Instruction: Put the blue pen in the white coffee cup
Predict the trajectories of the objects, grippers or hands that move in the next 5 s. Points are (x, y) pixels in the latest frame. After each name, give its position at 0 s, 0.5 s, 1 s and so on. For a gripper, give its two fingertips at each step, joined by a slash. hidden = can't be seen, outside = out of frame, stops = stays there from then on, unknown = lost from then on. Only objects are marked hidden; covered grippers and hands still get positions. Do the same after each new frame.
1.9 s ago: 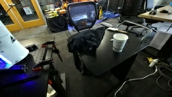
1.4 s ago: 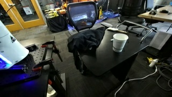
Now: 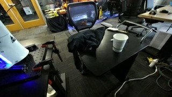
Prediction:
blue pen with grey barrel: (119, 38) (119, 38) (119, 38) (119, 38) (119, 38) (119, 38) (119, 38) (120, 38) (121, 34) (121, 24) (118, 18)
gripper: (120, 18)/(112, 16) (121, 19)/(113, 16) (121, 22)/(113, 20) (123, 29)/(115, 26) (124, 35)/(116, 31) (125, 38)/(118, 34) (124, 39)/(119, 37) (123, 39)/(122, 38) (127, 33)/(125, 33) (126, 23)/(125, 23) (121, 14)/(119, 14)

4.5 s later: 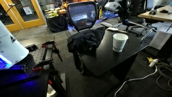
blue pen with grey barrel: (121, 23) (118, 18) (115, 12) (113, 8) (116, 7) (120, 7) (123, 7) (125, 8) (128, 10) (131, 14) (131, 16)
gripper: (126, 23)/(124, 22) (120, 13)/(119, 13) (116, 8)/(114, 7) (114, 8)/(113, 8) (119, 7)/(118, 7) (128, 4)/(126, 4) (130, 2)/(129, 3) (132, 2)/(132, 3) (135, 4)/(136, 5) (138, 9)/(139, 9) (136, 12)/(138, 12)

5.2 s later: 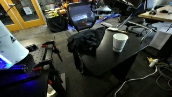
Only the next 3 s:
blue pen with grey barrel: (131, 16) (129, 20) (130, 23) (130, 27) (128, 32) (125, 38) (123, 40)
gripper: (135, 12)/(136, 12) (131, 17)/(133, 17) (132, 21)/(133, 20) (132, 24)/(133, 24) (130, 30)/(131, 30) (128, 34)/(129, 34) (124, 33)/(129, 32)

